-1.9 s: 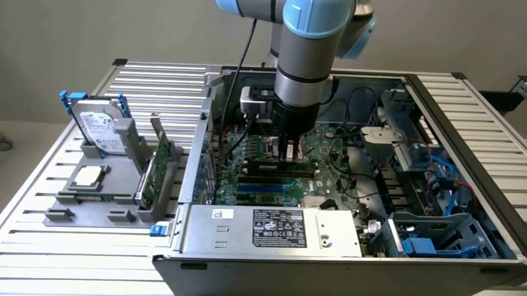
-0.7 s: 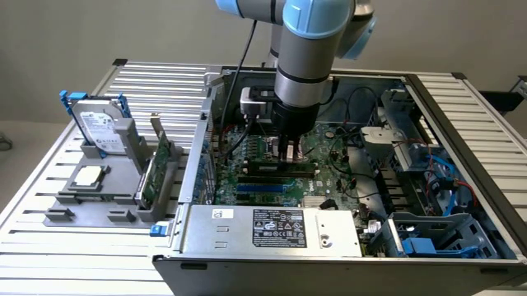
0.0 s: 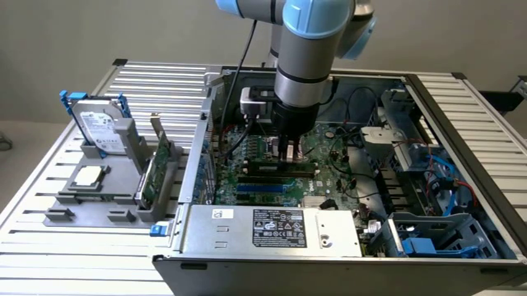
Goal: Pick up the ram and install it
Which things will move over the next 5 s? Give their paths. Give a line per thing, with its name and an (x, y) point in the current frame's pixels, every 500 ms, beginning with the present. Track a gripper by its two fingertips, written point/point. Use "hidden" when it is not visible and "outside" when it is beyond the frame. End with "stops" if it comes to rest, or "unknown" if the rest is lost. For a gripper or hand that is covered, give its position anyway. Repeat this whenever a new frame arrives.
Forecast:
gripper: (282, 166)/(282, 168) (282, 166)/(282, 168) (282, 167)/(282, 169) (282, 167)/(282, 169) (281, 166)/(282, 171) (282, 162)/(282, 172) (282, 158)/(283, 168) (283, 153)/(284, 161) (284, 155)/(284, 156) stops

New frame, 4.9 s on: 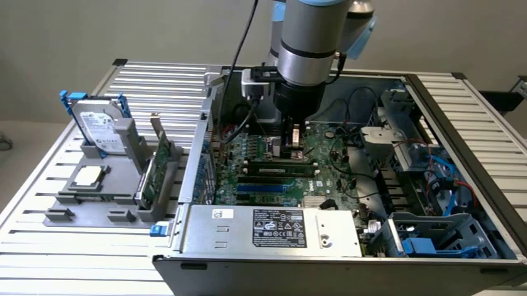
gripper: (285, 155)/(285, 156) (285, 155)/(285, 156) (285, 155)/(285, 156) (281, 156)/(281, 157) (278, 159)/(279, 159) (277, 161)/(277, 161) stops

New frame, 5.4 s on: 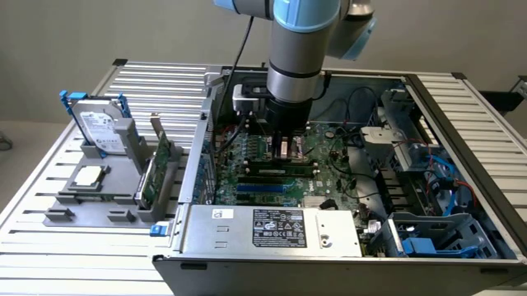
gripper: (276, 165)/(276, 165) (276, 164)/(276, 164) (277, 161)/(277, 161) (283, 161)/(283, 161) (286, 160)/(286, 160) stops

